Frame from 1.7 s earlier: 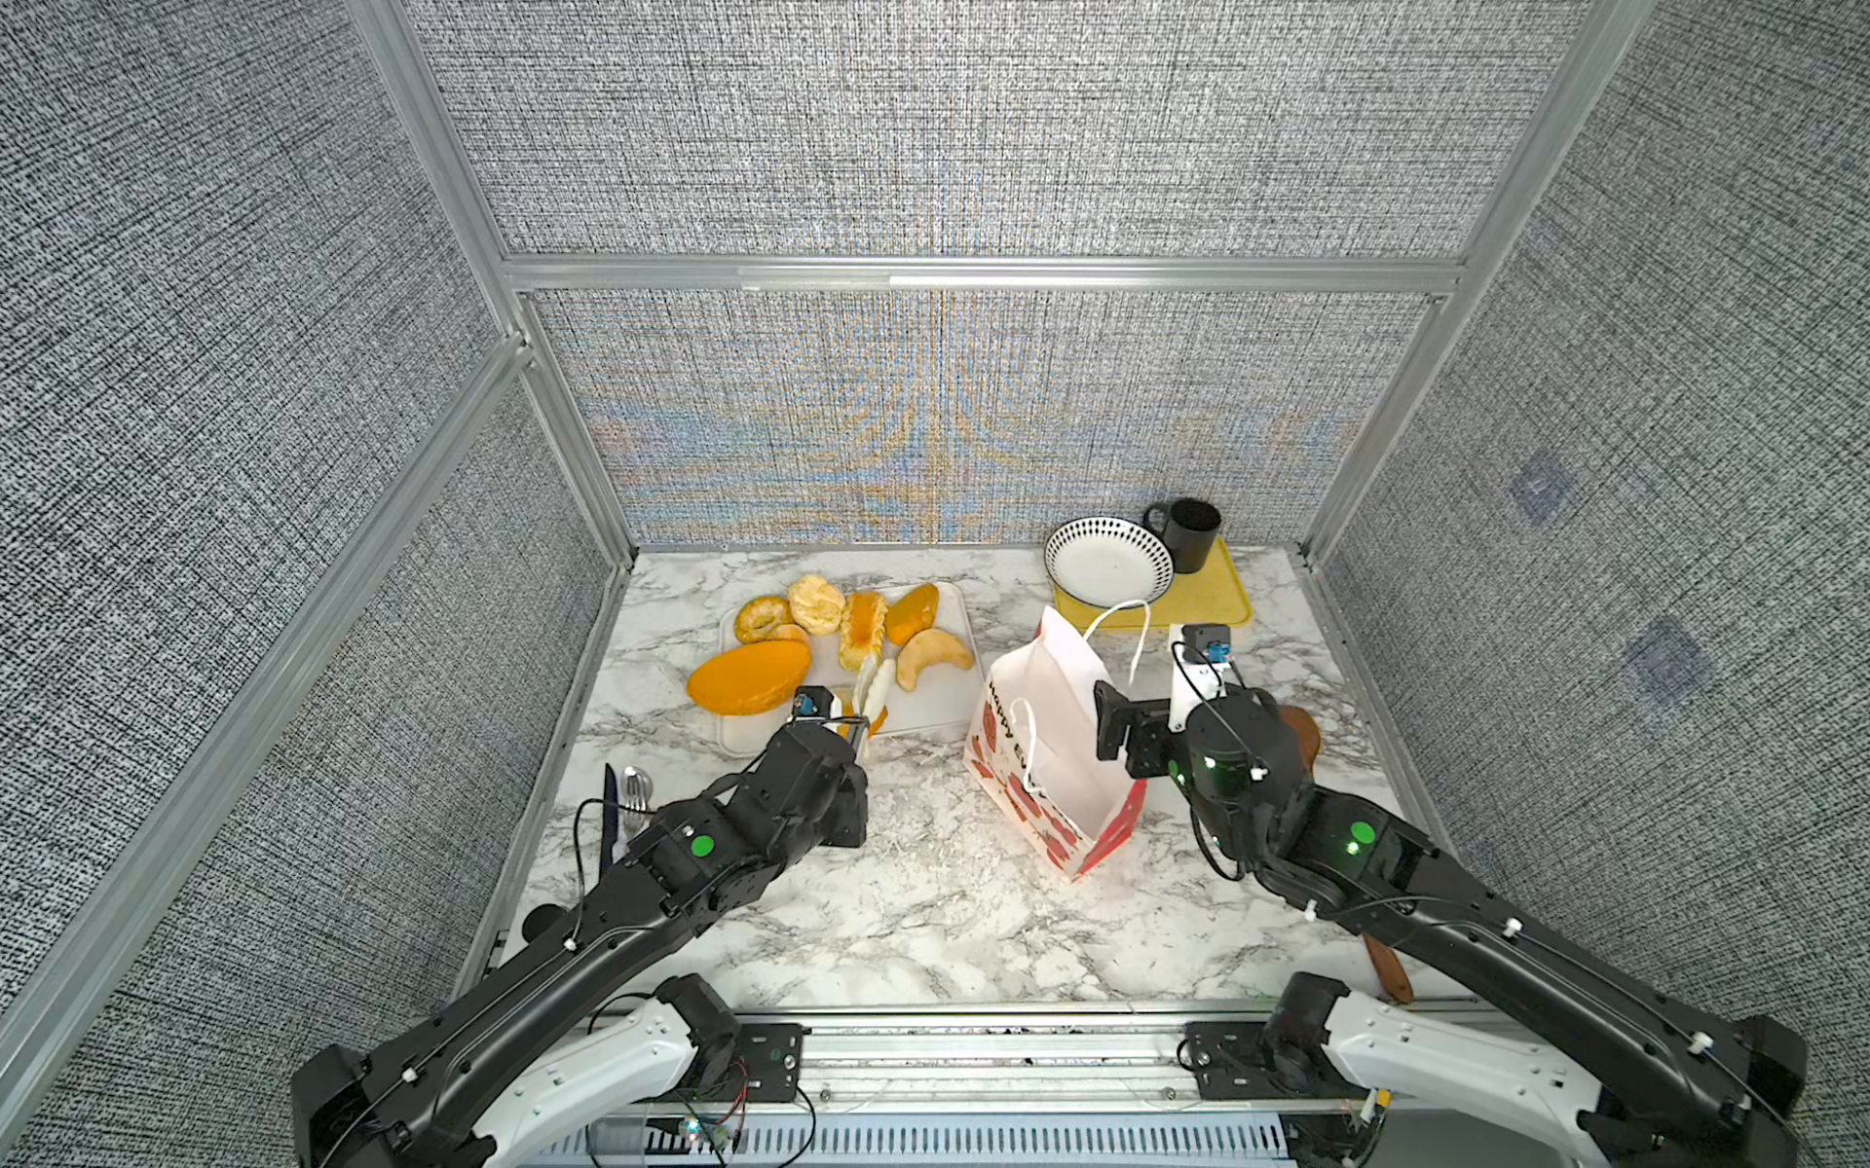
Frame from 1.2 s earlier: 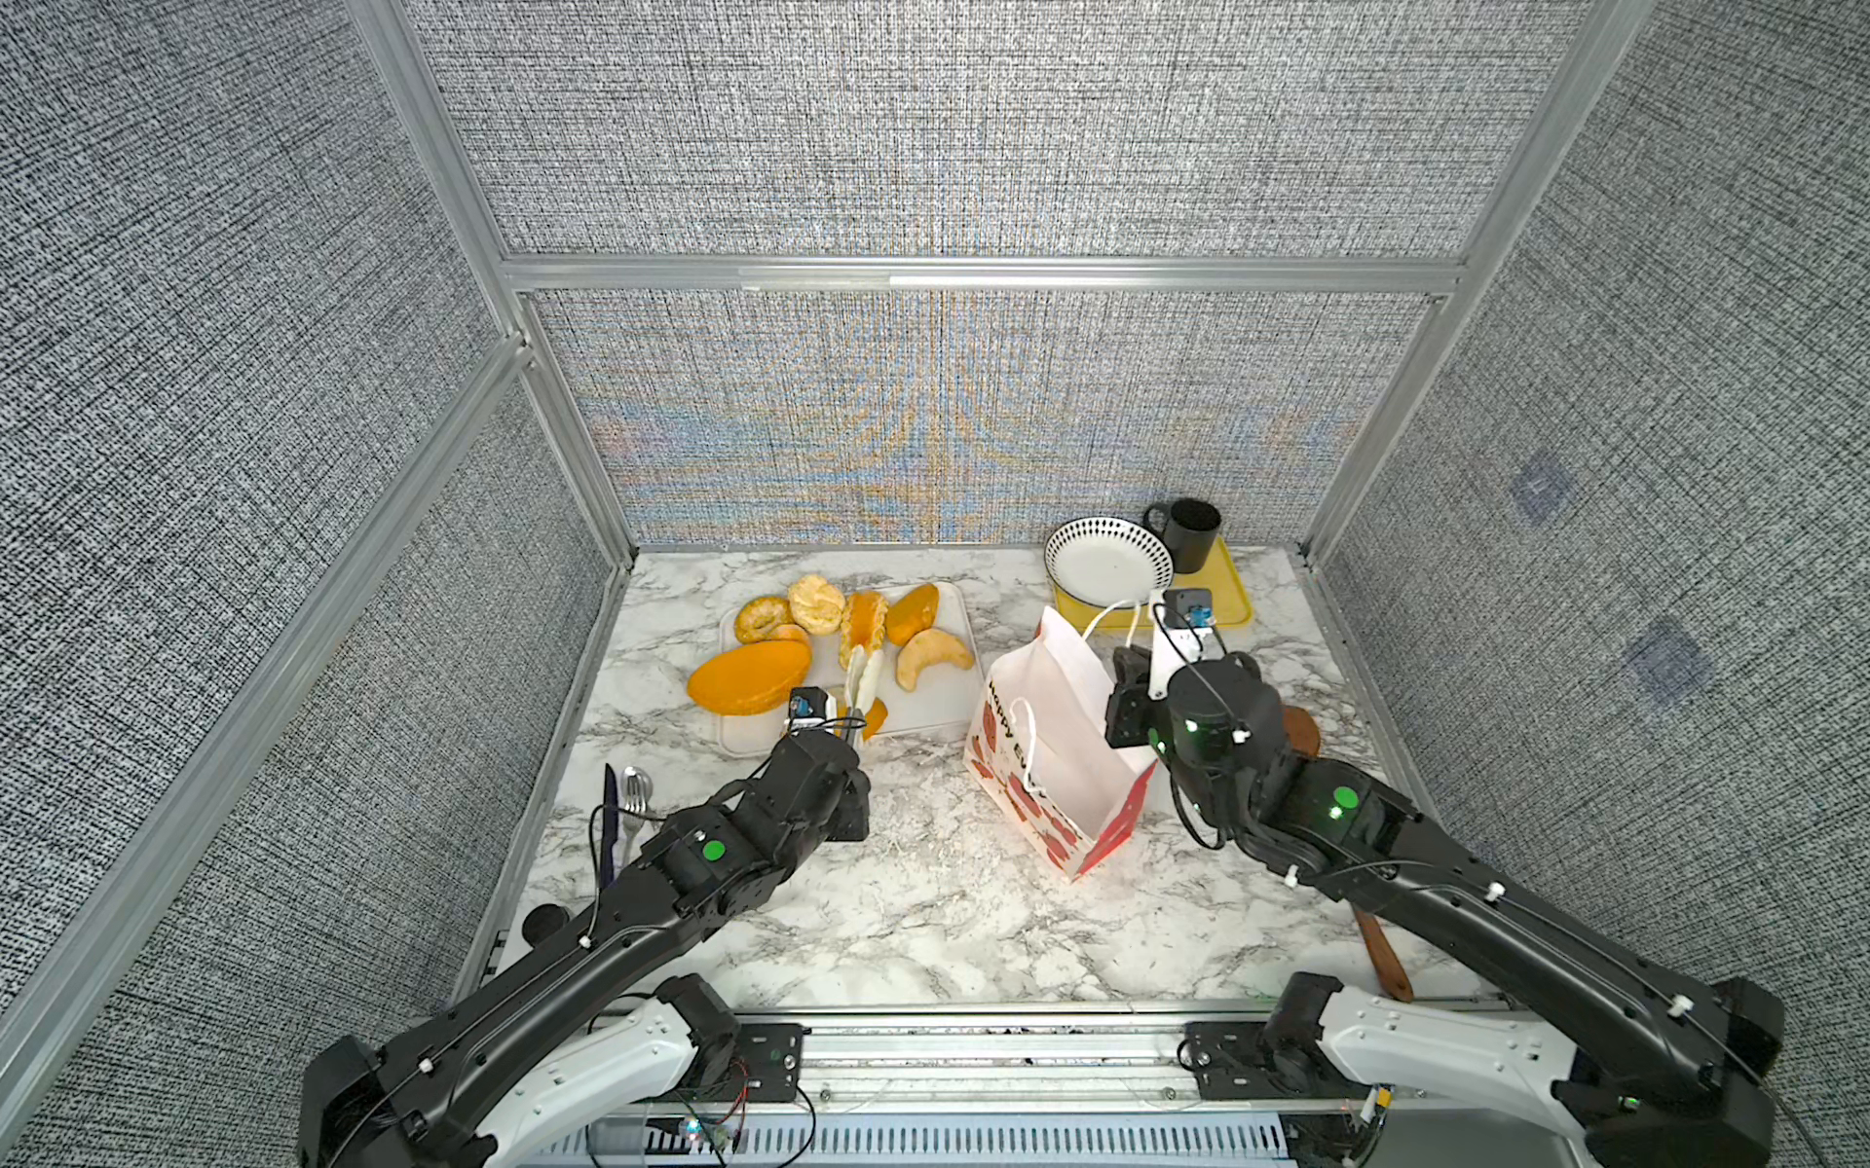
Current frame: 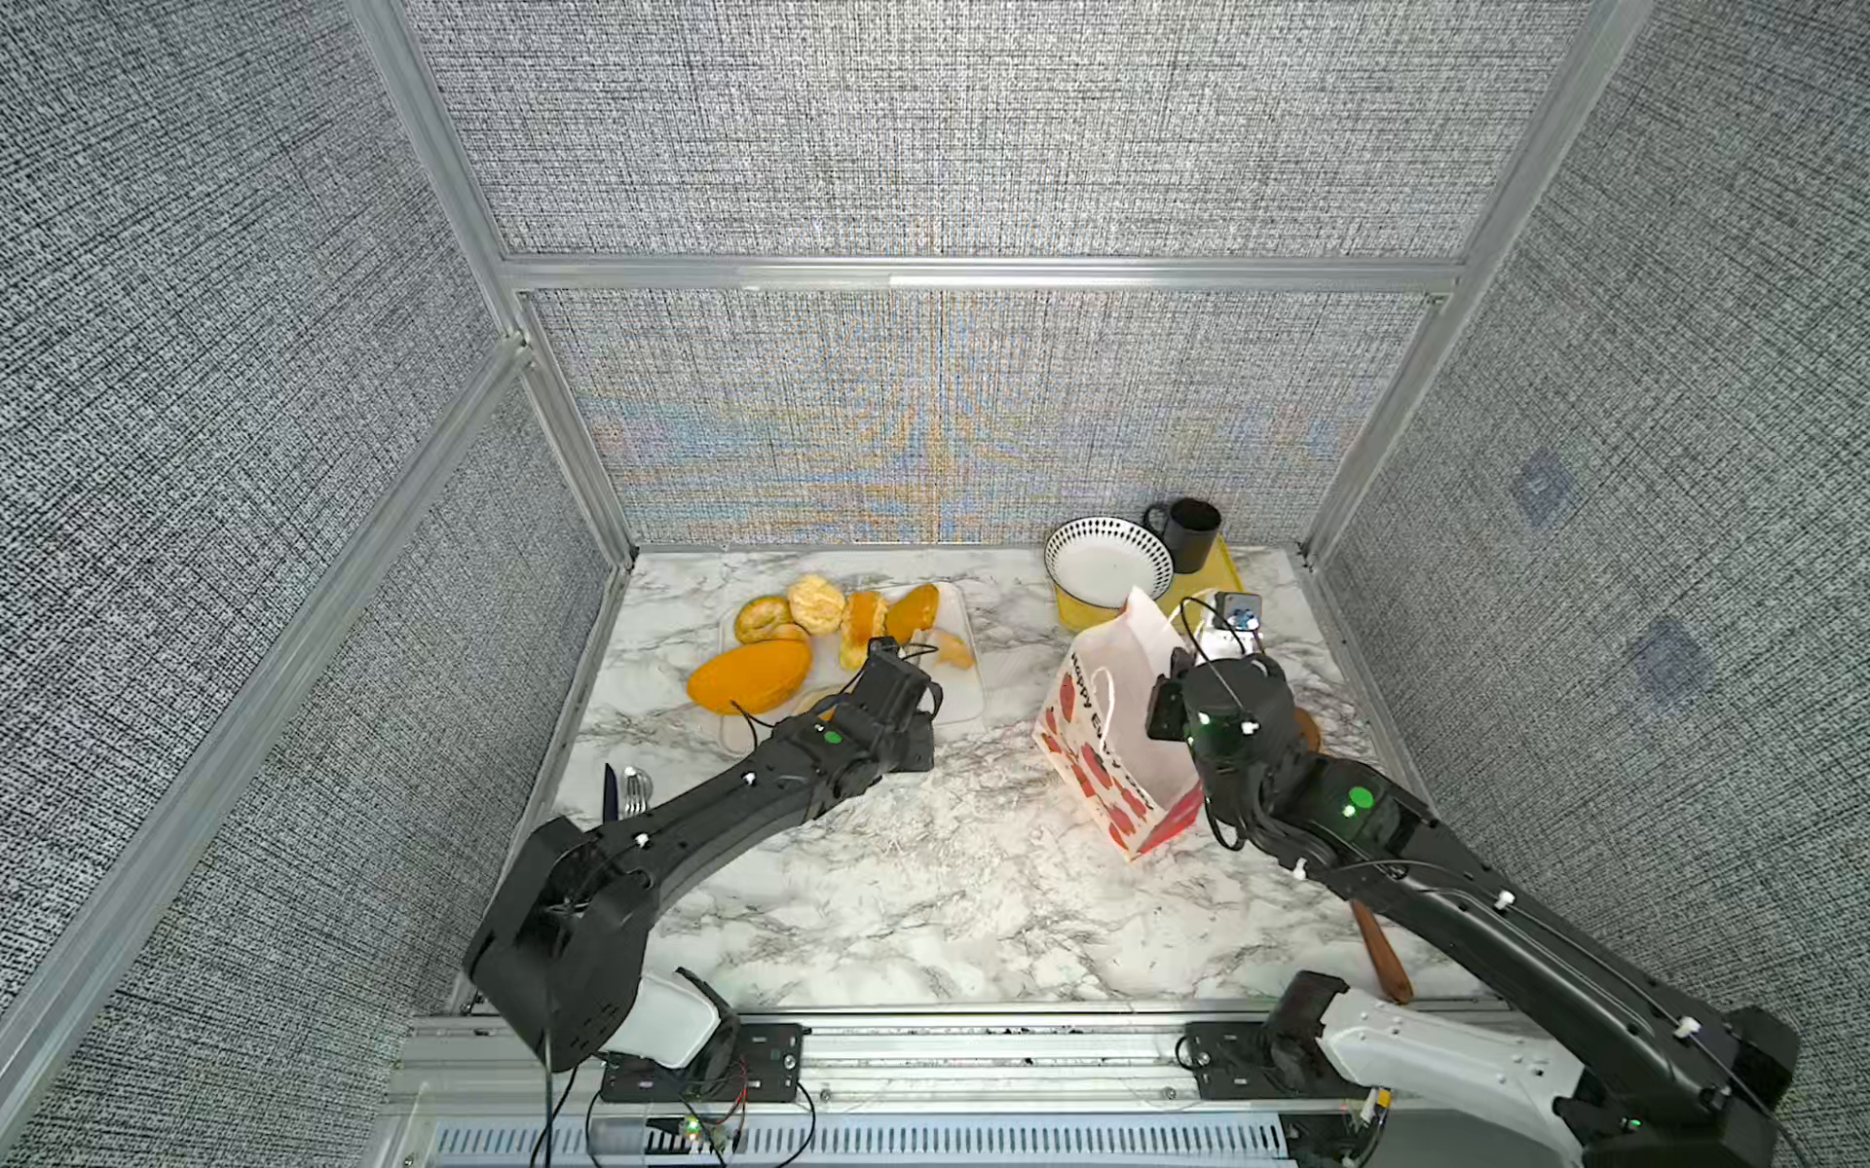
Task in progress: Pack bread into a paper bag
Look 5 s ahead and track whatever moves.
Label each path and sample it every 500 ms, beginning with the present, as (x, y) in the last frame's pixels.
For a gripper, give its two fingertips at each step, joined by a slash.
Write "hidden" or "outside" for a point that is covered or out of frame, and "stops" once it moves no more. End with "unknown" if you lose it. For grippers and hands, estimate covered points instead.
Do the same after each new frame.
crescent-shaped croissant: (932, 654) (932, 654) (932, 654) (932, 654) (932, 651) (932, 649) (936, 648) (936, 625) (979, 584) (1083, 570) (1138, 619)
robot's left gripper: (900, 733)/(919, 732) (905, 729)/(924, 729) (903, 737)/(921, 738) (903, 737)/(922, 737) (892, 730)/(911, 730) (880, 742)/(911, 743) (890, 740)/(912, 741) (884, 729)/(902, 729) (890, 711)/(910, 715) (951, 714)/(971, 728) (991, 698)/(1007, 717)
robot's right gripper: (1174, 651)/(1195, 653) (1180, 637)/(1228, 642) (1180, 633)/(1233, 637) (1161, 652)/(1213, 654) (1158, 642)/(1241, 646) (1090, 696)/(1156, 666) (1091, 710)/(1155, 677) (1095, 702)/(1161, 670) (1132, 651)/(1208, 624) (1171, 624)/(1260, 615) (1226, 612)/(1314, 613)

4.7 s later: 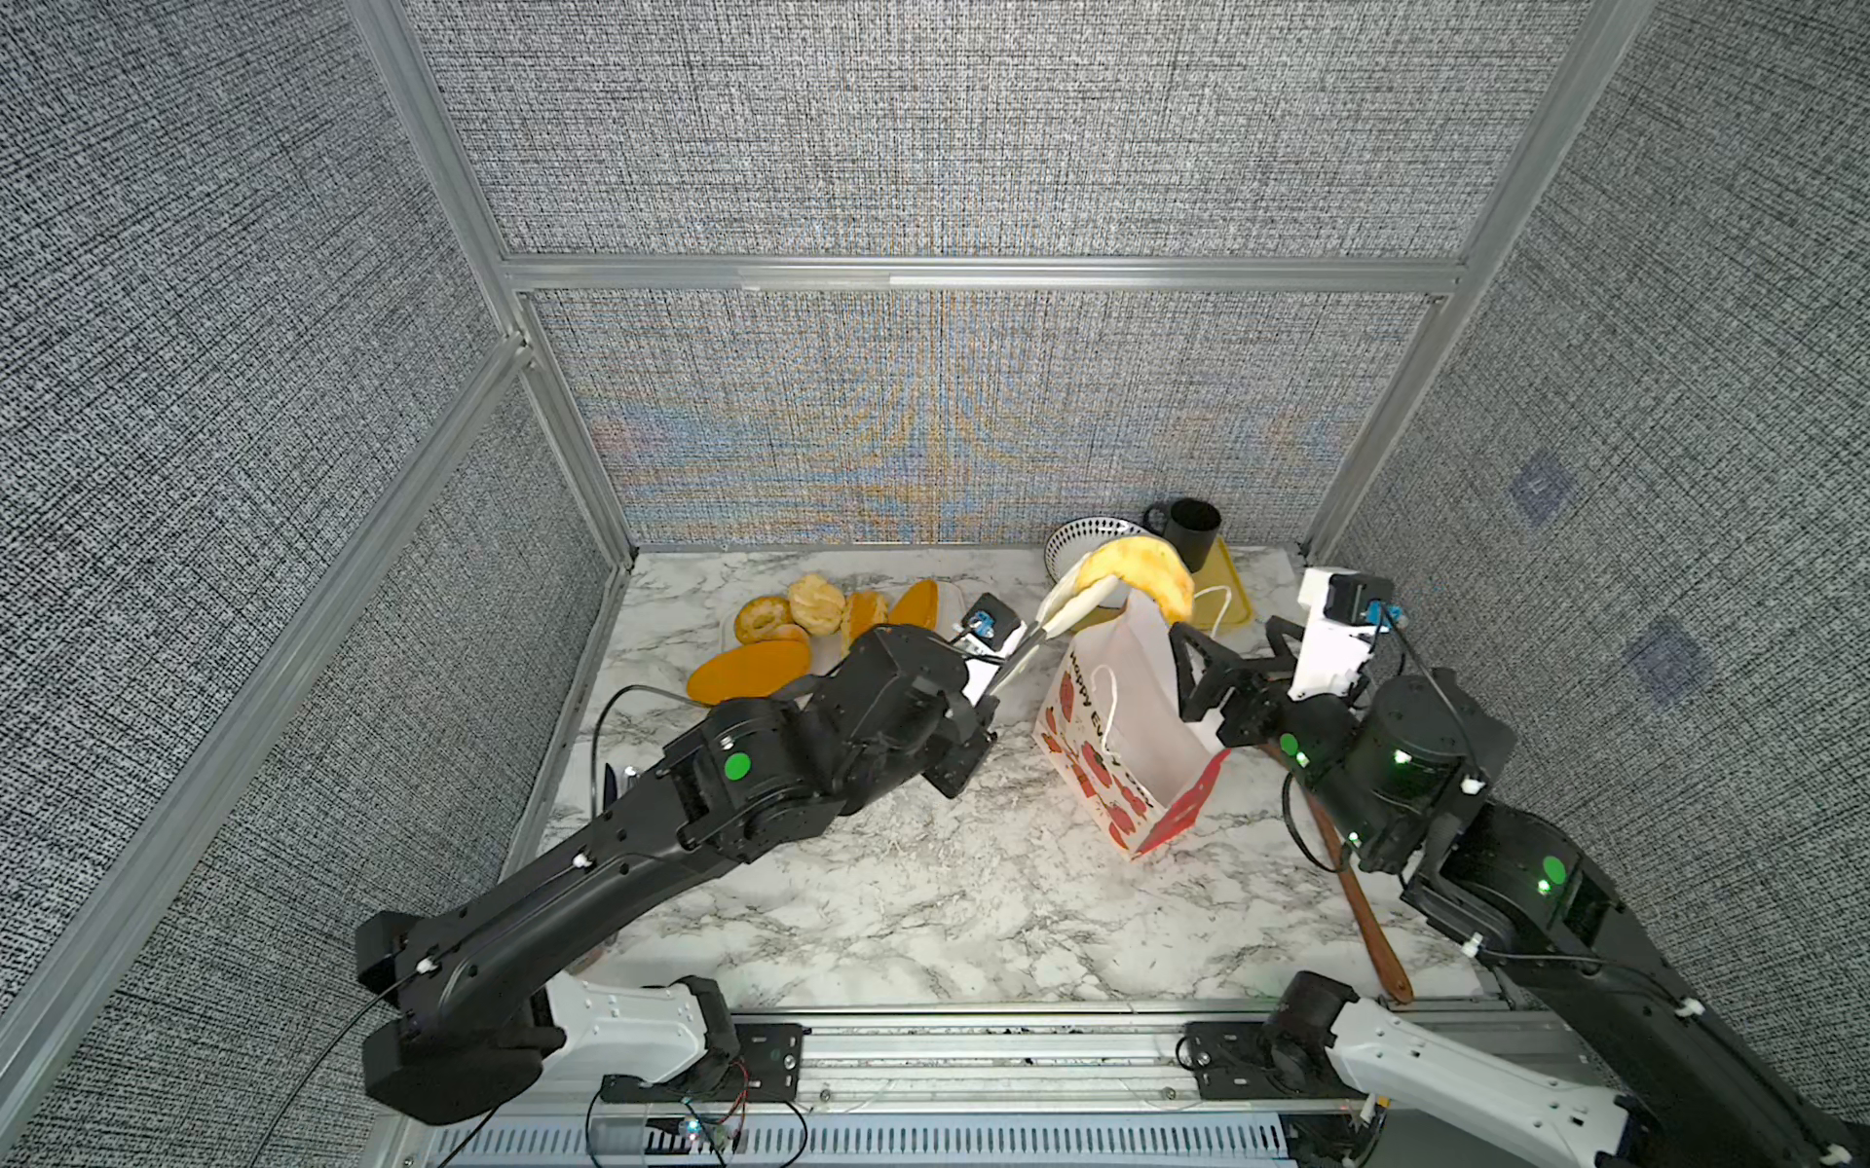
crescent-shaped croissant: (1134, 572) (1142, 625) (1151, 646) (1147, 667) (1137, 680) hidden hidden hidden hidden hidden hidden
robot's left gripper: (973, 686)/(993, 703) (995, 697)/(1010, 717) (1012, 708)/(1024, 729) (1012, 709)/(1022, 731) (1005, 708)/(1027, 752) (951, 658)/(986, 690) (845, 703)/(881, 716) (847, 740)/(881, 752) (832, 754)/(866, 764) (819, 820)/(851, 827) (830, 835)/(860, 843)
robot's right gripper: (1177, 626)/(1267, 622) (1199, 626)/(1277, 615) (1172, 713)/(1243, 691) (1192, 720)/(1262, 698) (1181, 720)/(1254, 700) (1185, 710)/(1266, 694) (1162, 709)/(1254, 697) (1155, 677)/(1250, 669) (1086, 640)/(1173, 616) (1054, 691)/(1123, 665) (1072, 719)/(1087, 712)

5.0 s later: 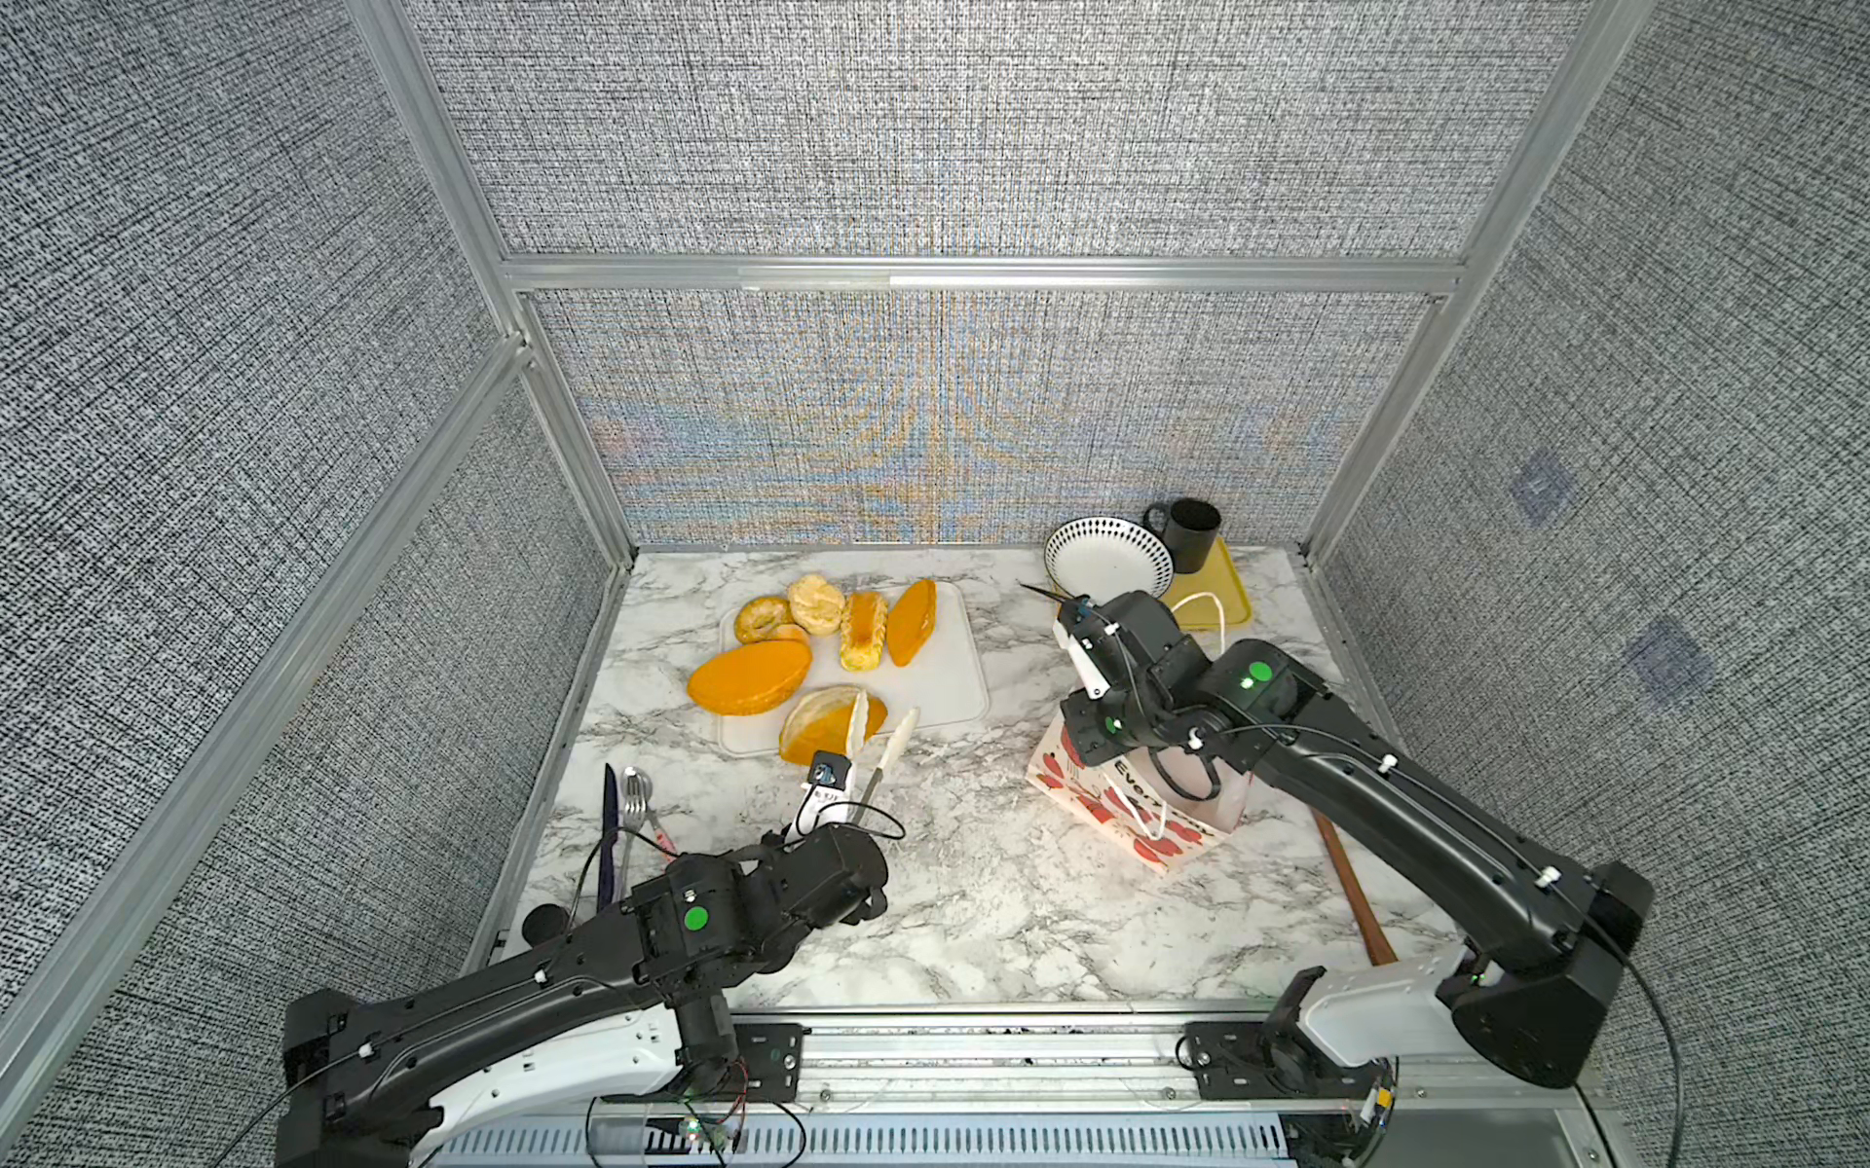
white paper bag with red print: (1140, 753) (1144, 723) (1117, 647) (1060, 643) (1005, 669) (985, 681) (998, 679) (1009, 666) (977, 651) (966, 639) (1056, 660)
crescent-shaped croissant: hidden (1125, 718) (1112, 641) (1077, 662) hidden hidden hidden hidden hidden (996, 640) (1069, 679)
robot's left gripper: (830, 835)/(860, 843) (838, 833)/(867, 840) (850, 832)/(882, 841) (853, 826)/(889, 836) (872, 811)/(909, 822) (836, 826)/(872, 834) (778, 841)/(810, 844) (757, 843)/(787, 843) (757, 843)/(787, 843) (759, 833)/(790, 833) (790, 816)/(820, 819)
robot's right gripper: (1072, 719)/(1087, 712) (1073, 636)/(1076, 636) (1071, 561)/(1107, 560) (1107, 505)/(1166, 505) (1063, 636)/(1125, 621) (1015, 659)/(1073, 636) (963, 712)/(1015, 681) (925, 750)/(971, 717) (964, 703)/(968, 701) (1067, 662)/(1070, 662) (1122, 680)/(1125, 680)

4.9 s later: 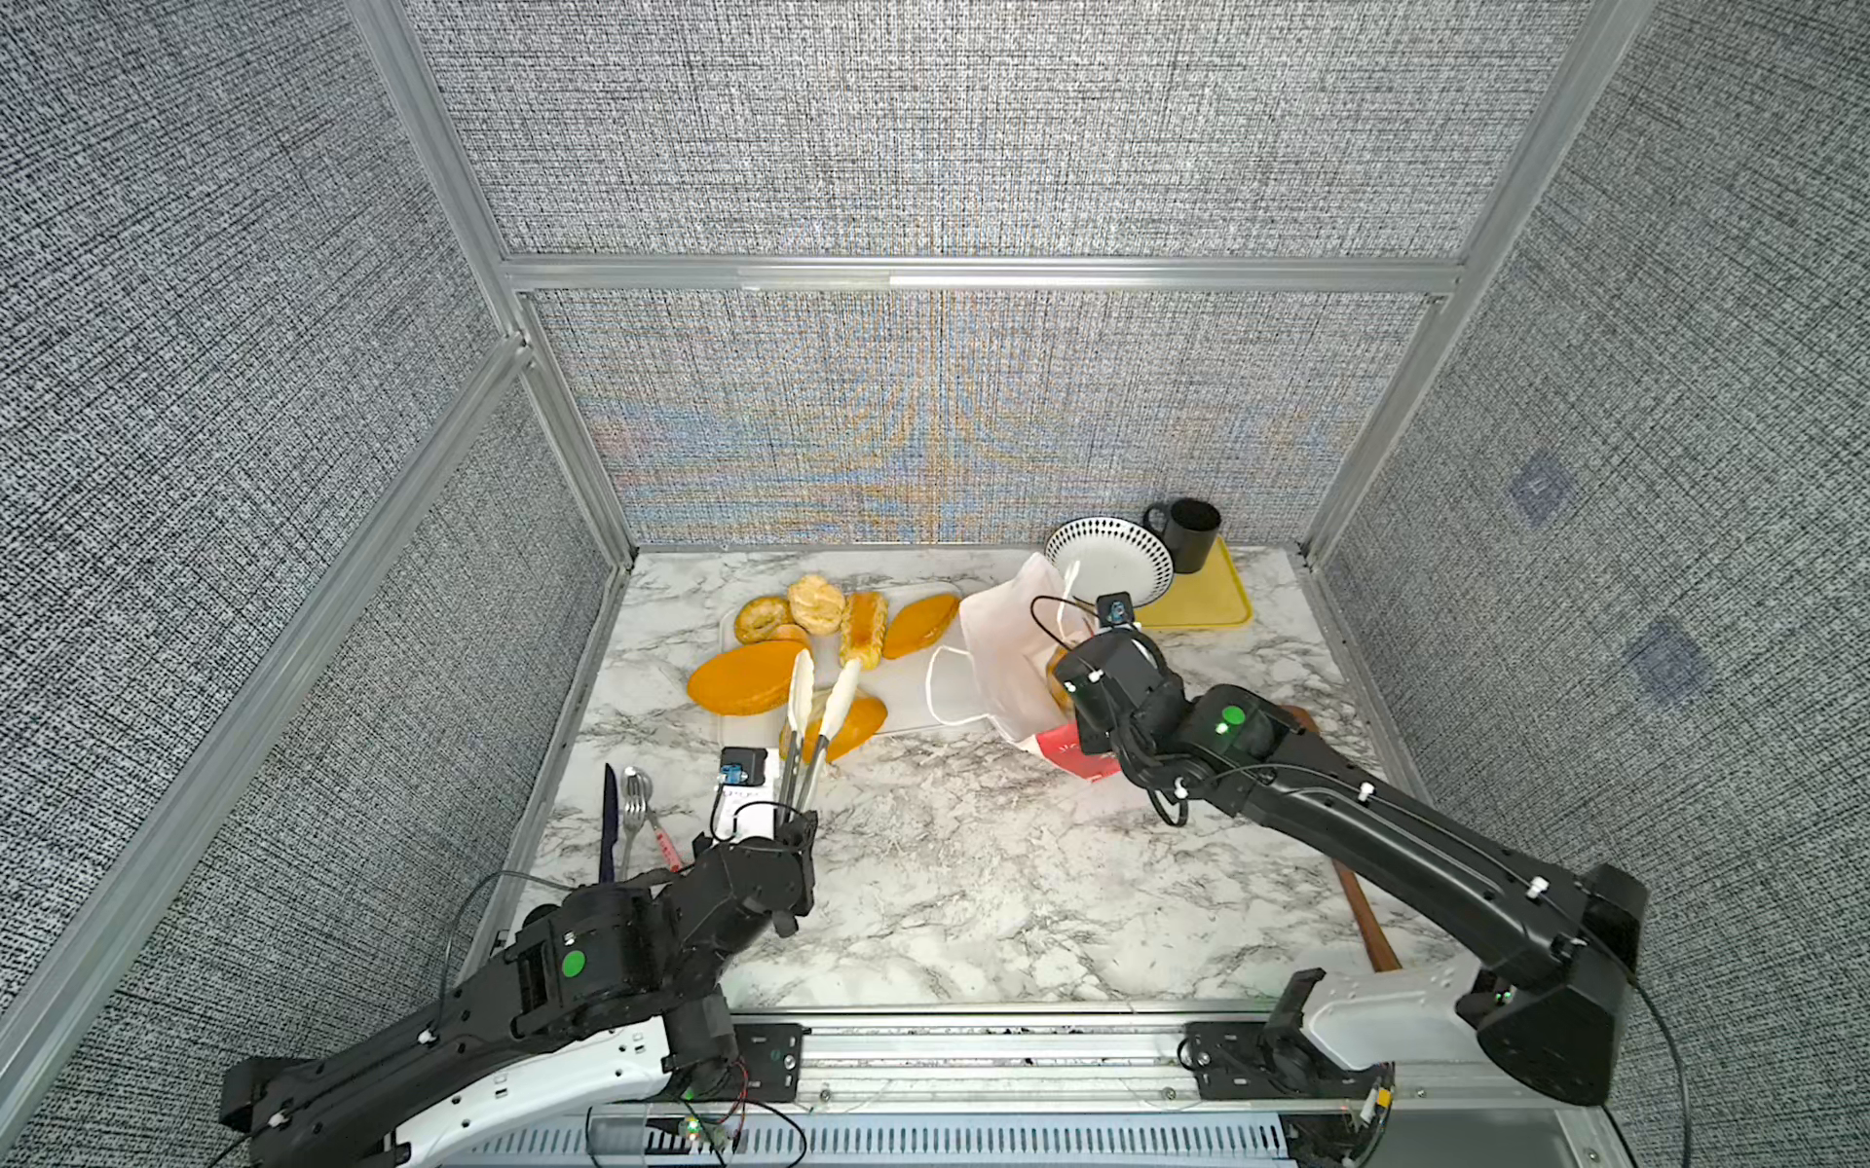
white paper bag with red print: (1046, 663) (1071, 660) (1060, 675) (1044, 689) (1035, 690) (1033, 689) (1042, 687) (1067, 681) (1092, 675) stops
crescent-shaped croissant: (1066, 683) (1069, 677) (1052, 689) (1037, 706) (1027, 707) (1022, 707) (1029, 702) (1052, 692) (1076, 681) stops
robot's left gripper: (786, 815)/(816, 818) (797, 836)/(830, 837) (799, 868)/(832, 859) (812, 861)/(842, 844) (806, 848)/(836, 829) (820, 821)/(835, 811) (815, 801)/(833, 792) (877, 731)/(896, 729) (895, 684)/(917, 689) (890, 686)/(913, 694) (899, 663)/(920, 672)
robot's right gripper: (1113, 684)/(1117, 684) (1138, 704)/(1141, 704) (1134, 714)/(1137, 714) (1122, 724)/(1125, 724) (1115, 725)/(1118, 724) (1112, 725)/(1115, 725) (1114, 724)/(1117, 723) (1169, 711)/(1172, 711) (1177, 723)/(1180, 723) stops

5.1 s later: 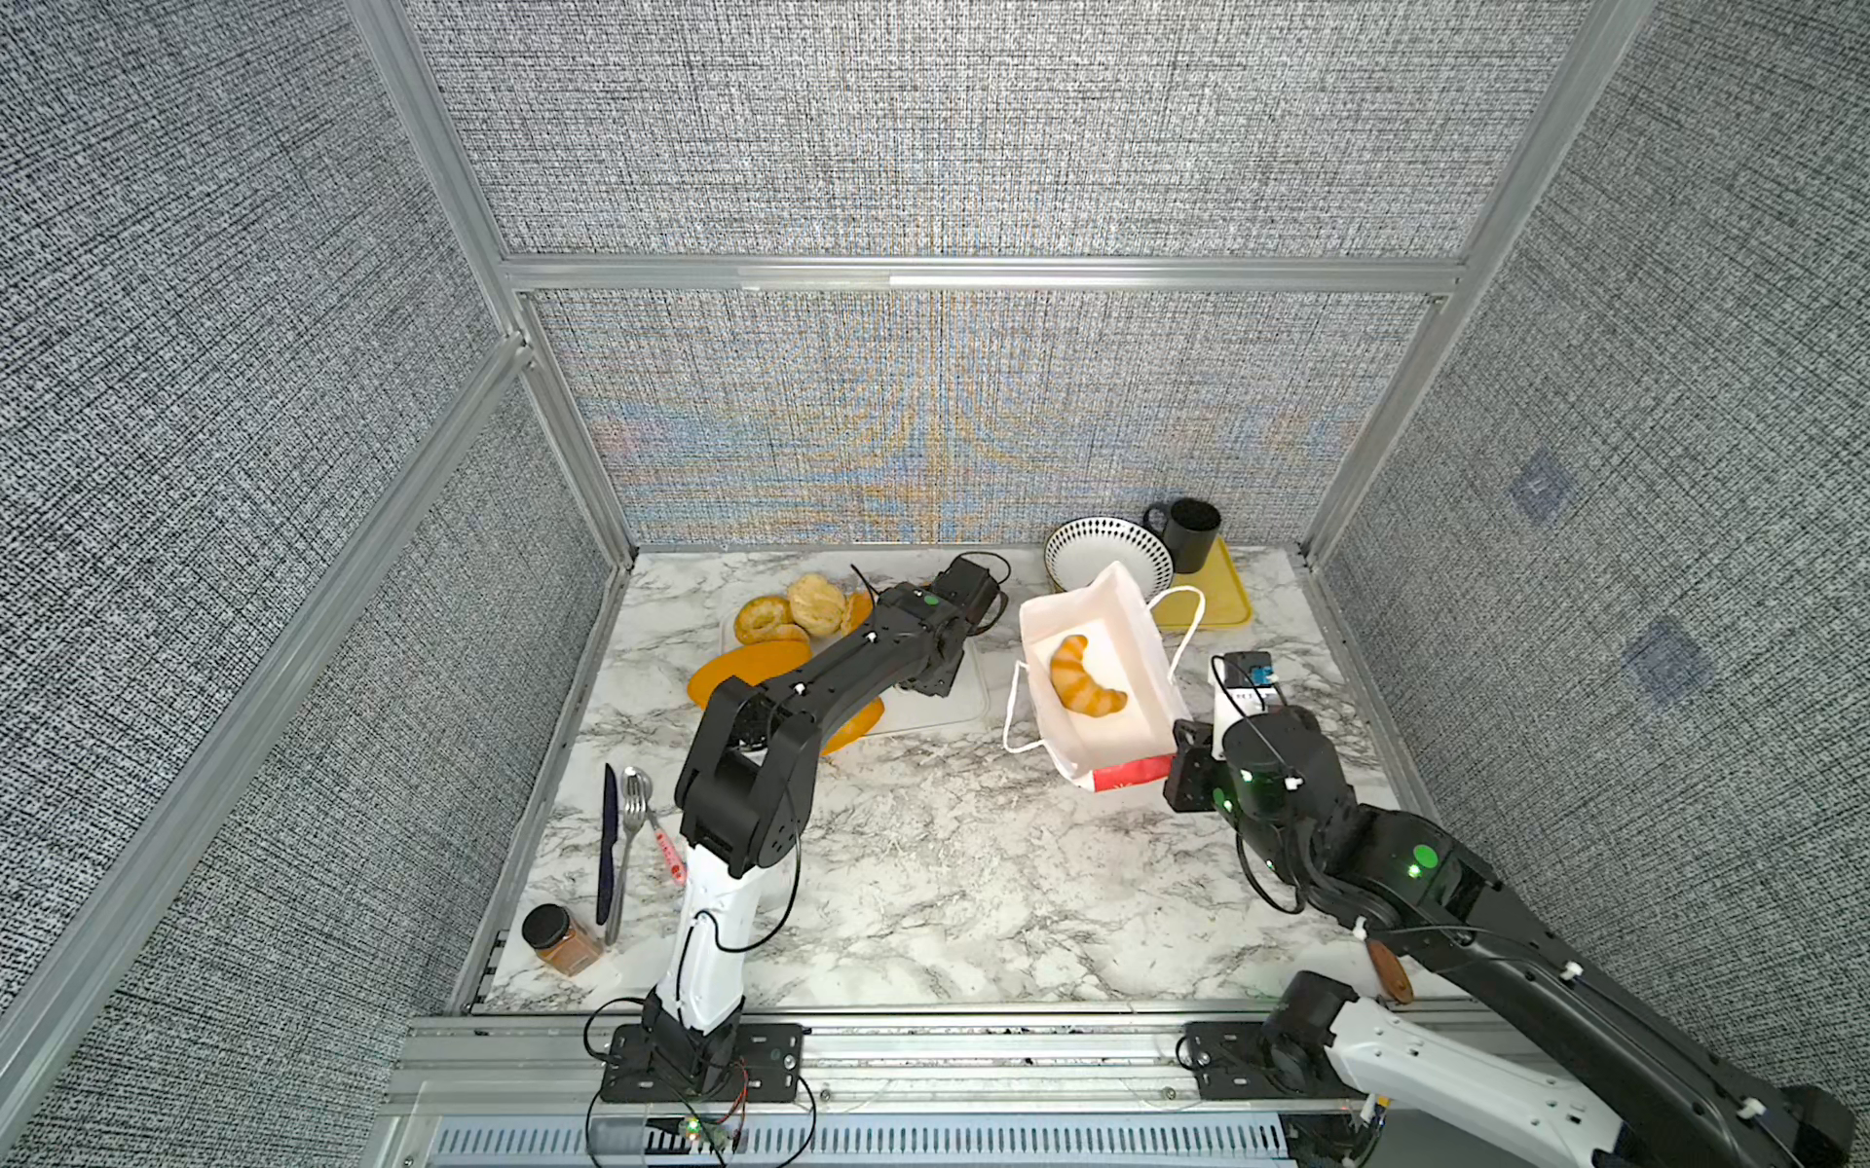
white paper bag with red print: (1104, 675) (1101, 676) (1092, 679) (1075, 681) (1052, 672) (1049, 669) (1058, 672) (1061, 675) (1069, 684) stops
crescent-shaped croissant: (1084, 680) (1082, 682) (1077, 686) (1065, 691) (1049, 686) (1049, 680) (1058, 689) (1053, 691) stops
straight ridged croissant: hidden hidden (911, 570) (948, 573) (1052, 639) (1046, 663) (1087, 733) (1088, 738) stops
robot's left gripper: (895, 663)/(916, 672) (892, 666)/(907, 672) (875, 649)/(895, 654) (870, 707)/(893, 715) (938, 769)/(959, 782) (957, 762)/(984, 778) (911, 737)/(935, 749) (830, 758)/(865, 768) (821, 805)/(851, 819) (793, 812)/(823, 829) (790, 807)/(814, 820)
robot's right gripper: (1176, 724)/(1180, 724) (1174, 725)/(1177, 725) (1168, 728)/(1171, 728) (1153, 727)/(1156, 727) (1125, 708)/(1128, 708) (1124, 703)/(1127, 703) (1127, 708)/(1130, 708) (1132, 710)/(1135, 710) (1142, 728)/(1145, 727) stops

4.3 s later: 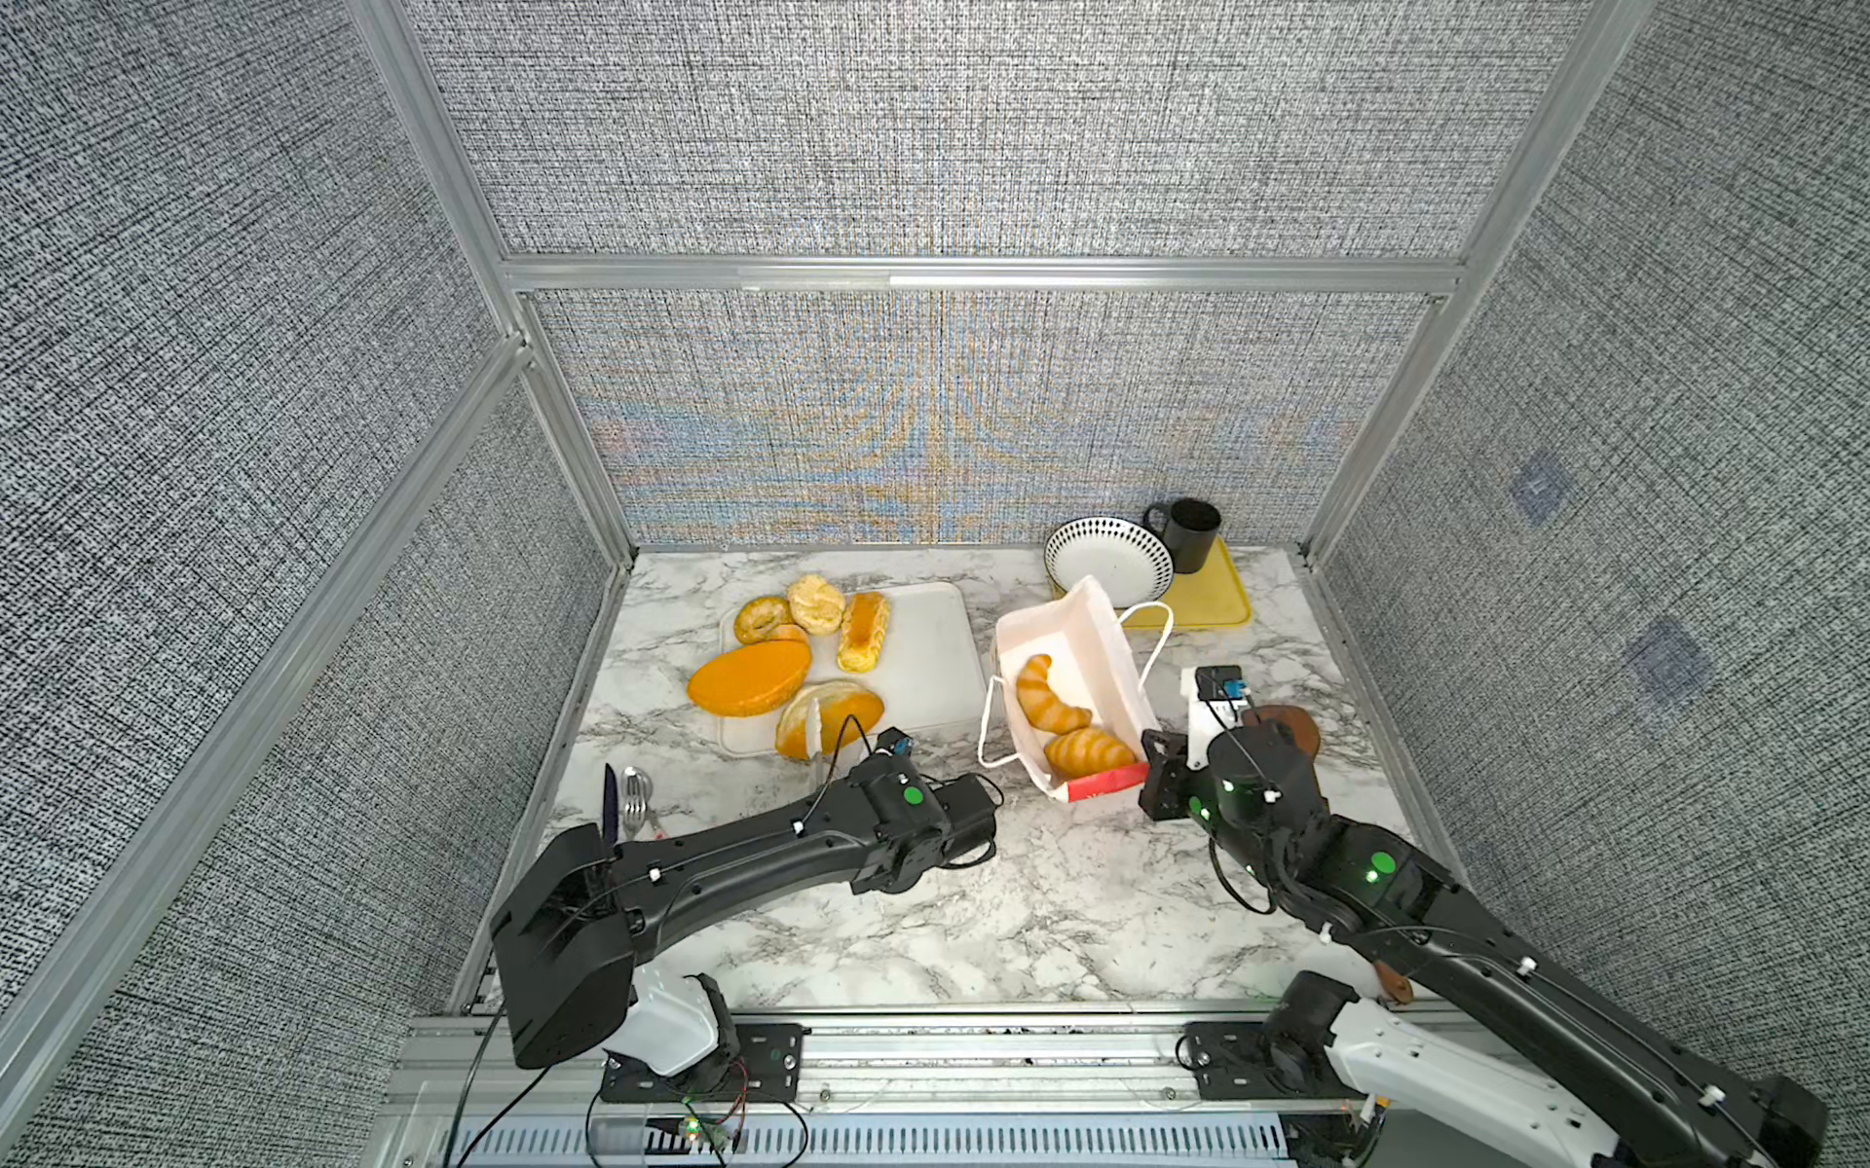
white paper bag with red print: (1072, 689) (1071, 689) (1070, 689) (1059, 683) (1038, 676) (1031, 672) (1031, 666) (1031, 668) (1018, 680) (1035, 707) (1068, 721)
crescent-shaped croissant: (1049, 698) (1045, 697) (1041, 695) (1045, 697) (1029, 694) (1023, 690) (1031, 686) (1031, 686) (1020, 686) (1056, 693) (1091, 699)
straight ridged croissant: (1087, 753) (1086, 752) (1084, 751) (1082, 746) (1064, 736) (1055, 731) (1063, 727) (1063, 730) (1063, 730) (1098, 737) (1126, 740)
oval golden bread roll: (833, 718) (838, 708) (843, 697) (851, 620) (952, 566) (1027, 592) (1029, 626) (1028, 680) (1020, 713) (1050, 737) (1082, 742)
robot's left gripper: (803, 816)/(831, 833) (784, 809)/(814, 825) (798, 801)/(816, 810) (764, 759)/(788, 764) (849, 750)/(870, 759) (918, 753)/(937, 763) (921, 780)/(940, 788) (921, 766)/(951, 779) (866, 710)/(897, 721) (794, 715)/(829, 716) (808, 731)/(830, 747)
robot's right gripper: (1143, 734)/(1146, 734) (1146, 734)/(1149, 733) (1141, 733)/(1143, 732) (1133, 733)/(1136, 733) (1103, 711)/(1106, 711) (1097, 708)/(1100, 707) (1101, 704)/(1104, 704) (1101, 706)/(1104, 706) (1102, 705)/(1105, 705) (1135, 717)/(1138, 717) (1151, 730)/(1154, 730)

